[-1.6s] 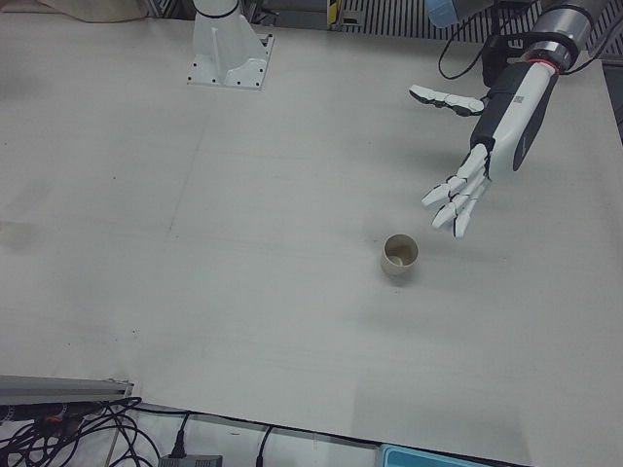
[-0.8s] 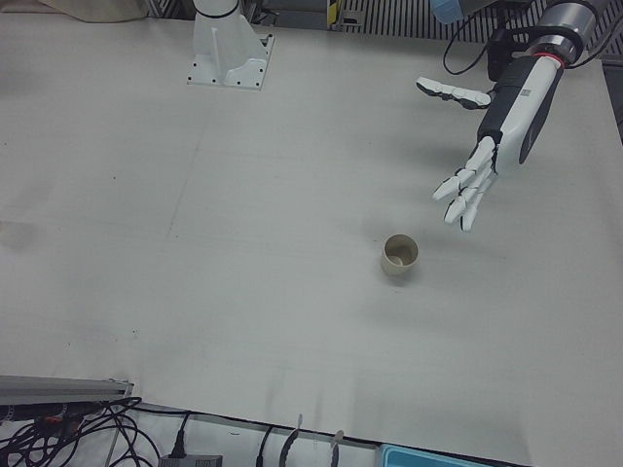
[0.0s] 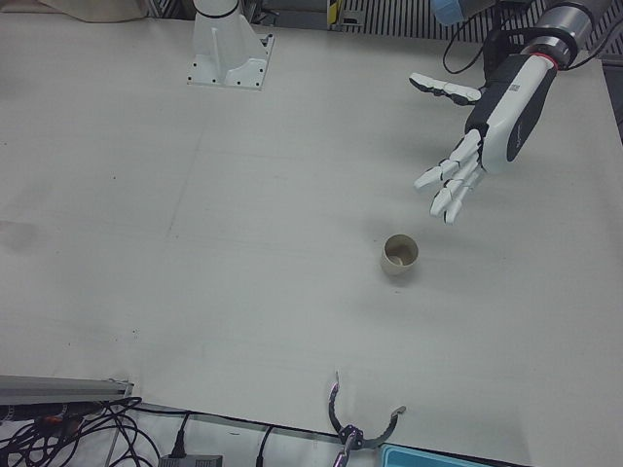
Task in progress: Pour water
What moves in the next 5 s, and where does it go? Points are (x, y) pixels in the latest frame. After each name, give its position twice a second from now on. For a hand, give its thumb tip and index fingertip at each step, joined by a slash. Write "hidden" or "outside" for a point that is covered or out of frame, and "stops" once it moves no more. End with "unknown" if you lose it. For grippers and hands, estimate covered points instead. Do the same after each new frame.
right robot hand: (410, 78)/(415, 187) (434, 118)/(458, 223) (457, 156)/(495, 256) (468, 187)/(506, 278) (444, 202)/(471, 290) (427, 214)/(447, 297) (420, 218)/(437, 298) (413, 219)/(425, 298) (407, 220)/(414, 299) (400, 220)/(405, 298) (393, 220)/(395, 298)

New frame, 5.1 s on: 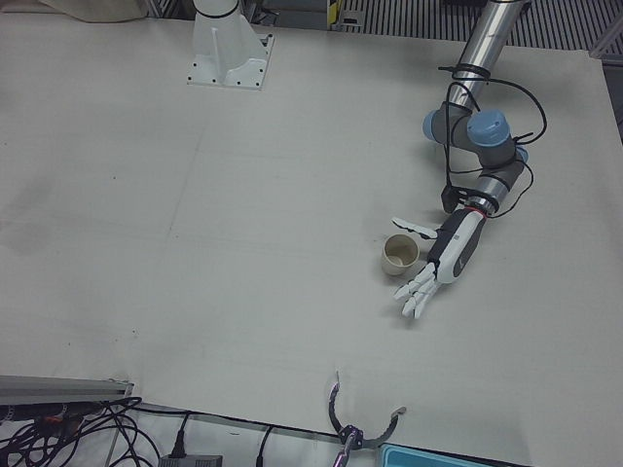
beige cup: (399, 255) (399, 255) (399, 255) (399, 253) (398, 250) (397, 248) (393, 238) (387, 226) (391, 222) (397, 220) (401, 218)
right robot hand: (392, 220)/(394, 298) (389, 220)/(388, 293) (386, 220)/(382, 289) (383, 223)/(380, 282) (382, 228)/(378, 272) (380, 233)/(377, 263) (376, 225)/(373, 252) (371, 211)/(367, 240) (375, 207)/(371, 236) (380, 205)/(376, 233) (384, 203)/(380, 230)

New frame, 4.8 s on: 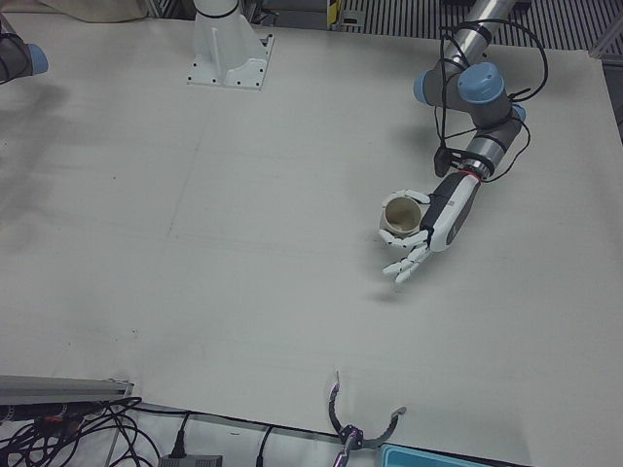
beige cup: (400, 218) (402, 217) (405, 217) (407, 216) (410, 216) (411, 215) (412, 215) (412, 216) (398, 215) (363, 209) (311, 200)
right robot hand: (384, 203)/(380, 231) (385, 203)/(382, 230) (387, 203)/(384, 230) (389, 203)/(386, 229) (391, 202)/(389, 229) (392, 202)/(390, 229) (393, 202)/(392, 229) (394, 203)/(393, 229) (381, 200)/(378, 227) (350, 191)/(341, 222) (303, 180)/(289, 212)

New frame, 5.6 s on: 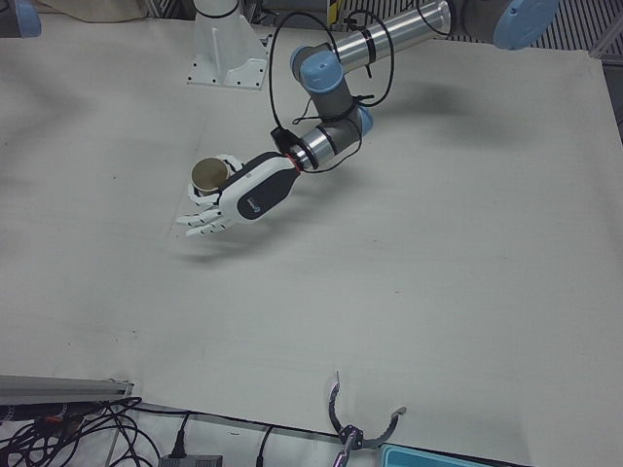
beige cup: (211, 179) (166, 162) (160, 158) (153, 155) (161, 163) (172, 175) (297, 229) (392, 262) (452, 277) (476, 276) (492, 275)
white paper cup: hidden (3, 137) (26, 129) (49, 121) (82, 152) (119, 193) stops
right robot hand: (209, 160)/(189, 189) (167, 144)/(145, 173) (162, 141)/(138, 170) (157, 138)/(131, 166) (164, 145)/(139, 176) (175, 155)/(150, 189) (291, 208)/(276, 242) (376, 245)/(373, 277) (431, 265)/(434, 294) (456, 265)/(460, 296) (471, 263)/(484, 300)

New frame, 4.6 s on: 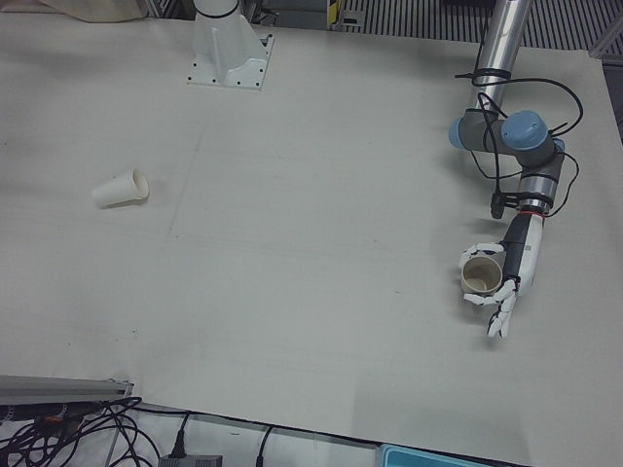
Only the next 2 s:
beige cup: (481, 276) (495, 274) (509, 272) (520, 271) (528, 270)
right robot hand: (460, 266)/(464, 296) (474, 262)/(489, 302) (487, 259)/(514, 307) (498, 257)/(530, 311) (506, 256)/(536, 311)

